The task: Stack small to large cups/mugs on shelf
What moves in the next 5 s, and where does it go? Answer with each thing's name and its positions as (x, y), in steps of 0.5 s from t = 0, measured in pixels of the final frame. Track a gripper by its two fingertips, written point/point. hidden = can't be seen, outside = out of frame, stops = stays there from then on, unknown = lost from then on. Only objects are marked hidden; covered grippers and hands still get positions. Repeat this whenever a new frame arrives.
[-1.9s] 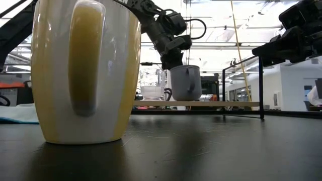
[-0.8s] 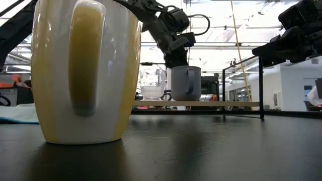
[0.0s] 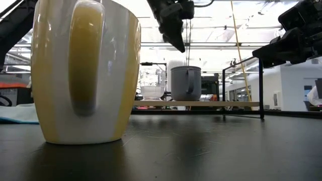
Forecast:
left gripper: (184, 52)/(180, 50) (176, 25)/(173, 24) outside outside outside outside (95, 38)/(93, 40) (90, 50)/(88, 51) (88, 56)/(86, 57) stops

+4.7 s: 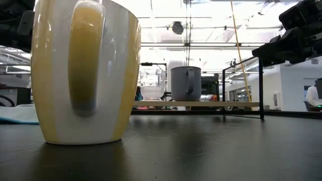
left gripper: (87, 57)/(85, 58) (87, 57)/(85, 58) (87, 57)/(85, 58) (87, 57)/(85, 58) (87, 57)/(85, 58) (87, 53)/(85, 54) (87, 49)/(85, 50) (87, 47)/(85, 48) (86, 47)/(84, 48) (80, 49)/(78, 50) (80, 49)/(78, 50)
right gripper: (252, 51)/(254, 54) (252, 50)/(254, 54) (252, 53)/(254, 56) (252, 53)/(254, 57) (252, 53)/(254, 57) (252, 53)/(254, 57) (252, 54)/(254, 57) (252, 54)/(254, 57) (252, 54)/(254, 57) (250, 36)/(252, 40) (228, 20)/(231, 25)

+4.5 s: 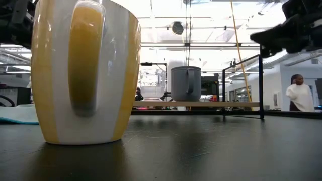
yellow and white striped mug: (86, 69) (86, 69) (86, 69) (86, 69) (86, 69) (86, 69) (86, 69) (86, 69) (86, 69) (88, 69) (93, 68)
left gripper: (80, 49)/(78, 50) (80, 49)/(78, 50) (81, 49)/(79, 50) (82, 51)/(80, 52) (83, 53)/(81, 54) (83, 55)/(81, 56) (83, 58)/(81, 59) stops
right gripper: (250, 36)/(252, 40) (228, 20)/(231, 25) (204, 7)/(207, 12) (178, 2)/(189, 4) outside (103, 0)/(120, 6) (90, 15)/(113, 25) (88, 28)/(111, 38) (92, 36)/(113, 47) (99, 41)/(114, 50) (106, 44)/(115, 49)

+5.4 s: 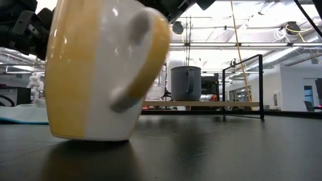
yellow and white striped mug: (101, 66) (107, 56) (138, 29) (175, 16) (210, 18) (231, 44) (234, 65) (236, 62) (245, 55) (249, 54) (240, 53)
left gripper: (86, 58)/(84, 60) (86, 58)/(84, 60) (86, 57)/(84, 60) (85, 58)/(84, 60) (85, 59)/(84, 61) (85, 60)/(83, 62) (84, 61)/(83, 64) stops
right gripper: (112, 44)/(115, 47) (109, 40)/(112, 43) outside outside outside (238, 28)/(240, 31) (240, 49)/(242, 52) (245, 47)/(247, 49) (254, 41)/(256, 44) (258, 42)/(260, 44) (248, 43)/(249, 45)

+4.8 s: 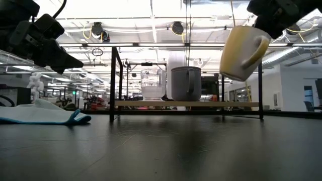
yellow and white striped mug: (244, 53) (235, 54) (228, 65) (222, 77) (220, 82) stops
left gripper: (84, 63)/(82, 66) (85, 62)/(83, 65) (85, 62)/(84, 65) (86, 62)/(84, 65) (86, 62)/(84, 65) (86, 62)/(84, 65) (85, 62)/(84, 65) (85, 64)/(83, 67) (86, 61)/(84, 64) (87, 57)/(85, 60) (82, 47)/(80, 50)
right gripper: (253, 42)/(254, 44) (240, 45)/(242, 46) (230, 57)/(232, 59) (224, 70)/(226, 71) (222, 75)/(223, 76) (221, 76)/(223, 77) (220, 76)/(223, 78) (214, 75)/(222, 76) (212, 62)/(217, 62) (229, 37)/(232, 38) (247, 34)/(249, 36)

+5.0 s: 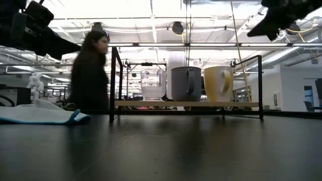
gray mug: (186, 83) (186, 83) (184, 84) (182, 84) (180, 84) stops
clear glass cup: (153, 84) (153, 84) (151, 85) (149, 85) (147, 85) stops
left gripper: (82, 47)/(80, 50) (76, 42)/(75, 45) (71, 41)/(70, 44) (67, 41)/(65, 44) (62, 41)/(60, 45) (67, 42)/(65, 45) (71, 29)/(69, 33) (76, 36)/(74, 39) (77, 41)/(76, 43) (78, 32)/(76, 35) (74, 36)/(72, 39)
right gripper: (247, 34)/(249, 36) (247, 39)/(250, 42) (256, 37)/(259, 40) (267, 33)/(270, 36) (279, 28)/(281, 32) (271, 25)/(273, 28) (272, 26)/(274, 30) (272, 26)/(274, 30) (271, 29)/(273, 33) stops

